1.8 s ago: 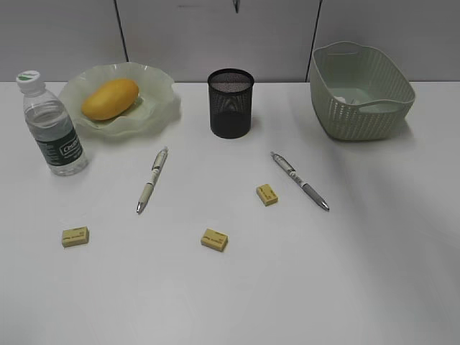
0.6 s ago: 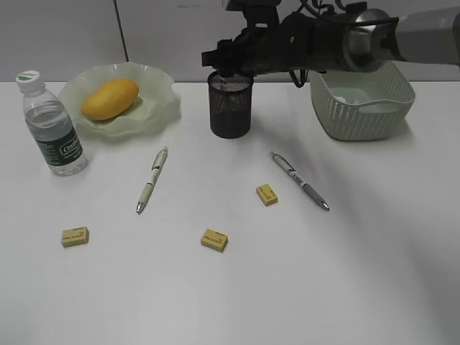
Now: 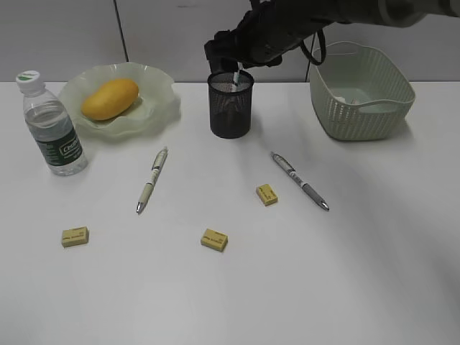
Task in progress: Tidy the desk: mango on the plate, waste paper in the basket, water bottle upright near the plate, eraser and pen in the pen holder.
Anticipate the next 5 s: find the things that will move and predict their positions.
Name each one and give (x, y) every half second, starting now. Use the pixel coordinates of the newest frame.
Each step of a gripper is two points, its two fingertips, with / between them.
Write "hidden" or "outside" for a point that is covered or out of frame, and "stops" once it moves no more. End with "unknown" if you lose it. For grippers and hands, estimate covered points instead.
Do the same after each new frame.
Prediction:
robot's left gripper: outside outside outside outside outside outside outside outside outside outside (31, 88)/(61, 94)
robot's right gripper: (216, 70)/(244, 66) (276, 131)/(305, 120) (293, 95)/(327, 84) (355, 114)/(395, 100) (456, 219)/outside (364, 147)/outside outside stops

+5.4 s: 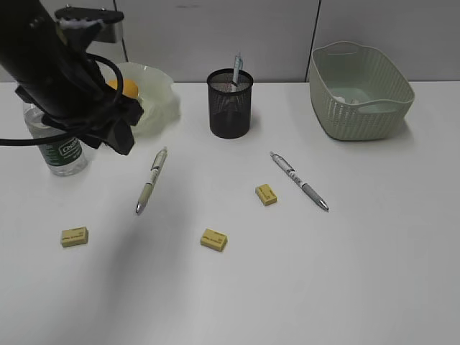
white pen with beige grip: (152, 180) (152, 180) (152, 180) (152, 180) (152, 179) (149, 173) (145, 122) (136, 50) (144, 15) (176, 13) (207, 14)
robot's left gripper: (100, 140)/(126, 146) (131, 160)/(154, 165) (134, 177)/(155, 182) (138, 179)/(158, 183) (147, 173)/(159, 176) (150, 172)/(156, 173) (149, 119)/(155, 120) (132, 26)/(139, 26) (154, 9)/(161, 9) outside (194, 5)/(200, 5)

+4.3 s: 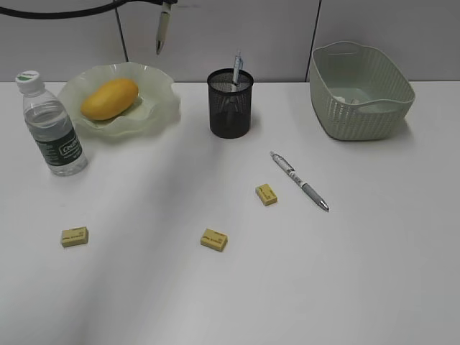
white pen with beige grip: (165, 13) (196, 14) (225, 17) (229, 41) (230, 58) (229, 93) stops
robot's left gripper: outside outside outside (229, 35)/(234, 35) (229, 48)/(235, 49) (220, 55)/(244, 56) (206, 49)/(233, 51) (139, 53)/(171, 59) (69, 64)/(96, 73) outside outside

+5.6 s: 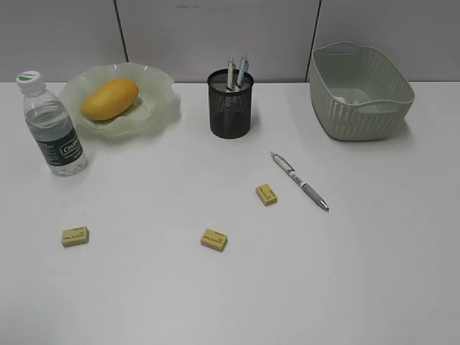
white pen with grey grip: (300, 181) (300, 181) (300, 181) (300, 181) (300, 181) (300, 181) (301, 181) (302, 182) (303, 182) (273, 104) (240, 18)
robot's right gripper: outside outside (403, 231)/(440, 211) (328, 178)/(358, 161) (287, 150)/(313, 137) (291, 171)/(315, 161) (281, 159)/(302, 152) (285, 177)/(299, 172) (293, 176)/(299, 173) (280, 111)/(286, 109) outside

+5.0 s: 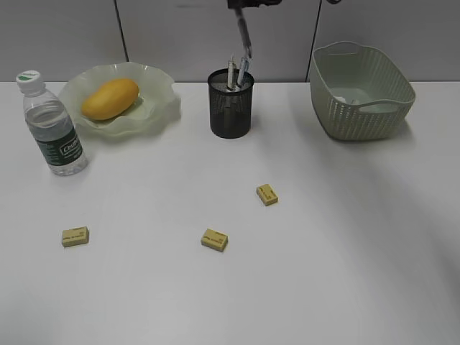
white pen with grey grip: (241, 18) (228, 20) (226, 47) (223, 81) (222, 88) stops
robot's right gripper: outside outside (222, 43)/(228, 42) (210, 62)/(239, 57) (228, 87)/(256, 79) (275, 160)/(303, 147) (323, 175)/(355, 160) (422, 202)/(459, 179) outside outside outside

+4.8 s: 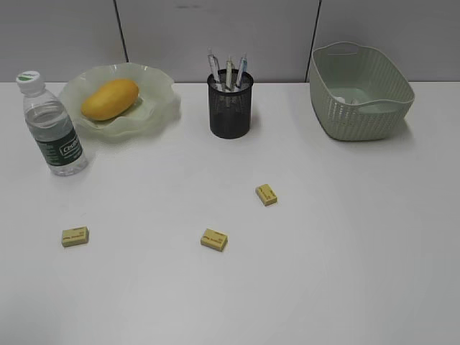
yellow eraser: (75, 236) (75, 236) (75, 236) (75, 236) (75, 236) (75, 236) (76, 231) (98, 181) (163, 55) hidden hidden
robot's left gripper: outside outside (33, 194)/(54, 219) (42, 205)/(59, 234) (64, 209)/(79, 236) (68, 222)/(78, 245) (75, 228)/(80, 238) (94, 180)/(102, 189) (170, 33)/(182, 35) (209, 10)/(221, 10) (211, 53)/(223, 52)

